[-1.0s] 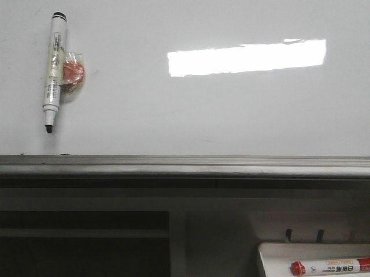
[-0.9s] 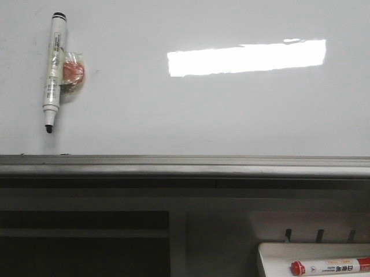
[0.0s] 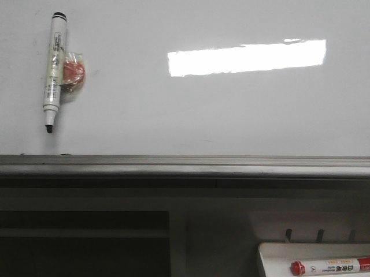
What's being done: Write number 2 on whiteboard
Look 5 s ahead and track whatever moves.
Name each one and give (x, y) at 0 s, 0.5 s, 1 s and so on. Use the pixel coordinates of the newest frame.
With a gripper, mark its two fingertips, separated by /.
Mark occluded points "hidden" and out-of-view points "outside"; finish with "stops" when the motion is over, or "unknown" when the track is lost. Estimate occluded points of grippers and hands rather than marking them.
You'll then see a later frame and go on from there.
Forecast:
white marker with black tip and taped red magnet: (57, 72) (57, 72) (57, 72) (57, 72) (57, 72) (66, 65) (82, 53) (135, 13) (150, 2) (150, 2) hidden
left black gripper: outside outside outside outside (49, 54)/(7, 70) (62, 68)/(28, 76) (84, 91)/(62, 85) (136, 56)/(118, 40) (150, 45)/(132, 27) (151, 44)/(133, 27) outside

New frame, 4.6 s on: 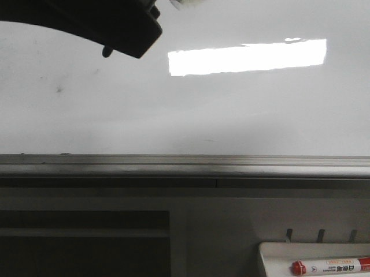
white marker with black tip and taped red magnet: (150, 2) hidden hidden (158, 1) (174, 4) (184, 15) (188, 32) (193, 49) (265, 35) (335, 14) hidden
right black gripper: outside outside outside outside (171, 9)/(182, 6) (173, 19)/(185, 16) (177, 36)/(189, 33) (181, 53)/(194, 50) (254, 37)/(268, 34) (327, 14)/(340, 12) outside

